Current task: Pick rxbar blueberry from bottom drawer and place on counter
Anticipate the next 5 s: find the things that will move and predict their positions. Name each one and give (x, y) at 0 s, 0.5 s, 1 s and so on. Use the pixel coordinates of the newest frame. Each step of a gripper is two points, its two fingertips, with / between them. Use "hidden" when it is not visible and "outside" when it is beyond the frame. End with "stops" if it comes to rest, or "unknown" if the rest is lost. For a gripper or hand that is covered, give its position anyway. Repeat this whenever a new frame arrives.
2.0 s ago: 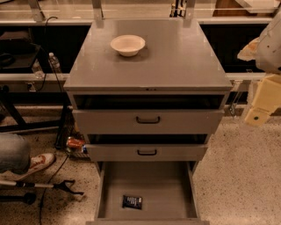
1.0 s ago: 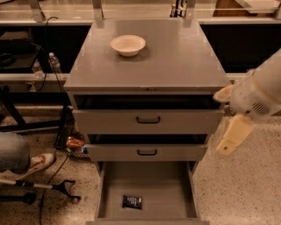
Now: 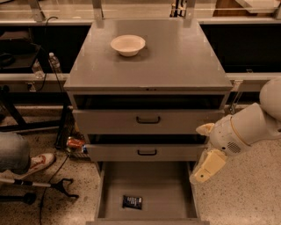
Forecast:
robot gripper: (197, 130)/(192, 181) (195, 137)/(189, 185) (189, 150)/(181, 194) (180, 166)/(170, 205) (170, 182)/(159, 216) (169, 182)/(158, 216) (162, 176)/(153, 211) (155, 175)/(148, 210) (149, 174)/(142, 210) (144, 175)/(139, 210) (139, 175)/(137, 211)

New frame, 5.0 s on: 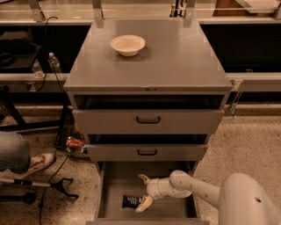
dark blue rxbar blueberry bar: (132, 202) (132, 202) (132, 202) (132, 202) (132, 203) (133, 204) (134, 202) (137, 193) (138, 191) (148, 184) (156, 178)
robot gripper: (139, 175)/(137, 211) (134, 179)/(134, 213) (131, 183)/(132, 217) (128, 187)/(130, 216) (126, 192)/(128, 214) (125, 196)/(126, 211) (126, 195)/(127, 207) (129, 187)/(130, 200) (130, 184)/(131, 197) (140, 177)/(141, 191) (147, 171)/(148, 185)

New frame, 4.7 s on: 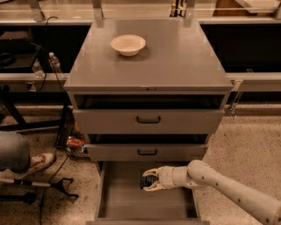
dark blue rxbar blueberry bar: (152, 181) (157, 176) (163, 171) (177, 161) (190, 151) (199, 140) (202, 131) (206, 118) (211, 103) (212, 92) (209, 78)
robot gripper: (143, 175)/(144, 189) (149, 169)/(149, 184) (154, 163)/(155, 178) (169, 153)/(168, 168) (183, 141)/(180, 157) (193, 130)/(188, 145) (196, 121)/(191, 136) (200, 107)/(194, 123) (204, 93)/(197, 110) (205, 81)/(198, 99) (202, 67)/(198, 86)

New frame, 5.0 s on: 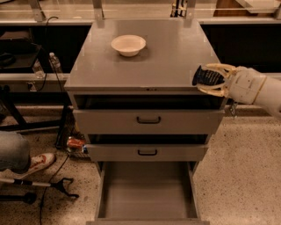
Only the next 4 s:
dark blue rxbar blueberry bar: (209, 78) (205, 64) (202, 56) (196, 54) (192, 53) (187, 53) (182, 59) (179, 64) (179, 64)
robot gripper: (202, 67)/(198, 86) (196, 53)/(195, 74) (191, 47)/(191, 67) (185, 47)/(188, 66) (180, 47)/(185, 65) (175, 48)/(182, 65) (169, 43)/(183, 68) (166, 34)/(187, 72) (169, 26)/(195, 74)

